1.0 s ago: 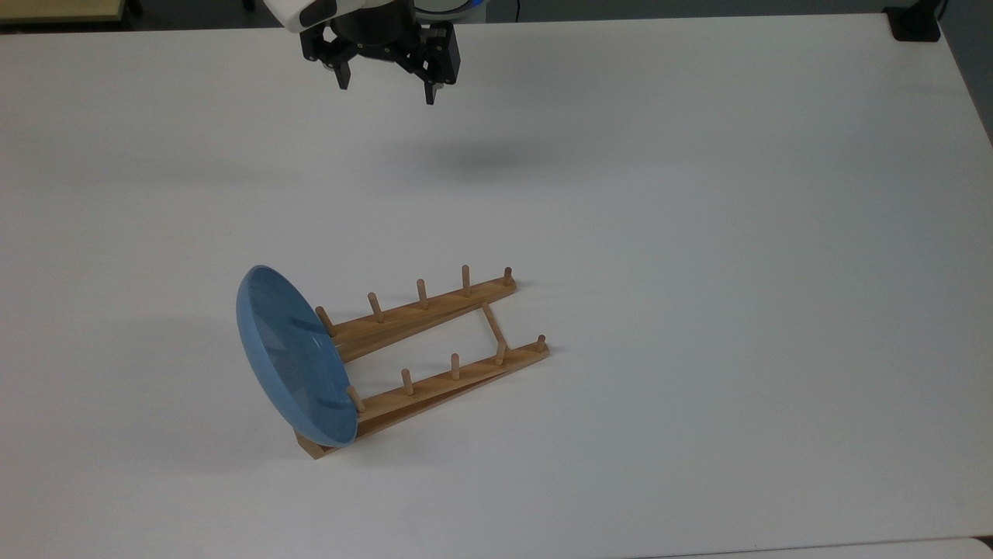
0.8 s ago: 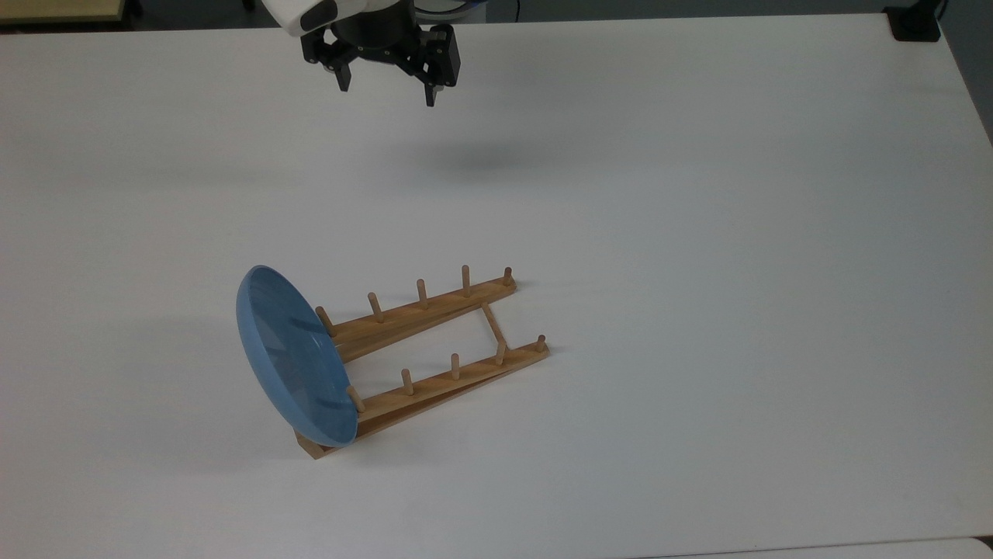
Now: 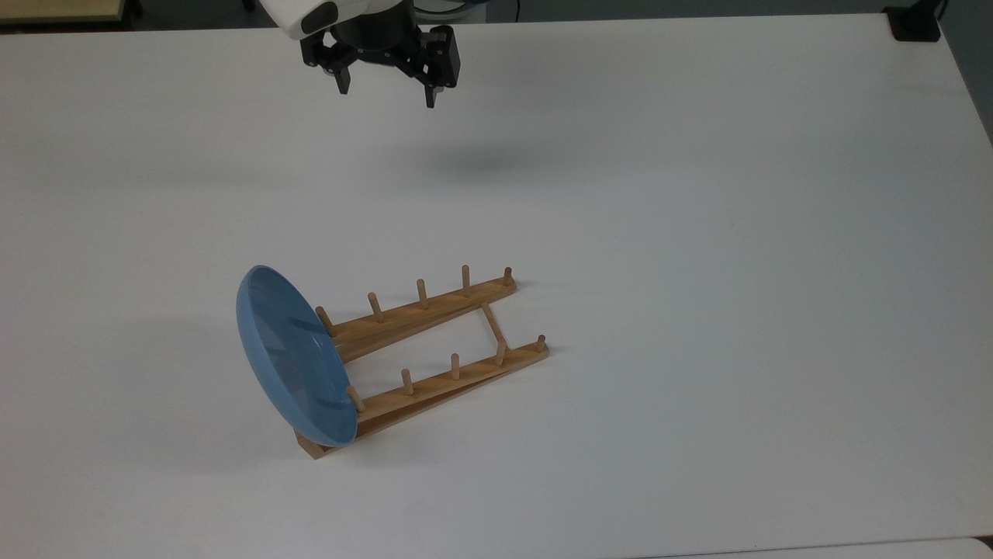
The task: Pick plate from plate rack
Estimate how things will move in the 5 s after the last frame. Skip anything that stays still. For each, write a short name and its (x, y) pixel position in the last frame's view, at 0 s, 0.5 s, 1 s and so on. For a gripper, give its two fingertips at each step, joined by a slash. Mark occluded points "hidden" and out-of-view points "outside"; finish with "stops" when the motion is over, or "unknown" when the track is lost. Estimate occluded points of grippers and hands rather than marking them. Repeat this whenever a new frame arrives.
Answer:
blue plate: (296, 357) (296, 357) (296, 357) (296, 357) (296, 357) (296, 357) (294, 357) (280, 350) (254, 323) (324, 193) (364, 131)
gripper: (350, 88)/(430, 100) (337, 92)/(418, 99) (283, 125)/(371, 134) (222, 180)/(311, 195) (224, 265)/(297, 275) (213, 298)/(261, 309) (227, 308)/(244, 312) (211, 295)/(219, 298) (175, 244)/(184, 247) (243, 147)/(250, 147) (292, 127)/(298, 125)

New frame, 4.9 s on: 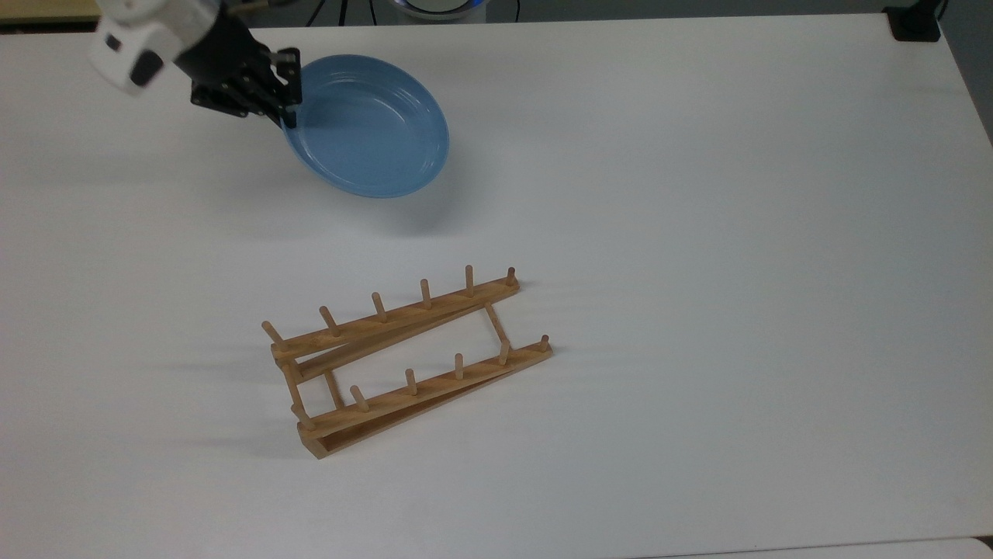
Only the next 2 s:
blue plate: (365, 126) (358, 165) (351, 170) stops
gripper: (290, 124)/(295, 122) (292, 166)/(296, 165) (252, 177)/(289, 170) (215, 159)/(286, 158) (281, 65)/(364, 74)

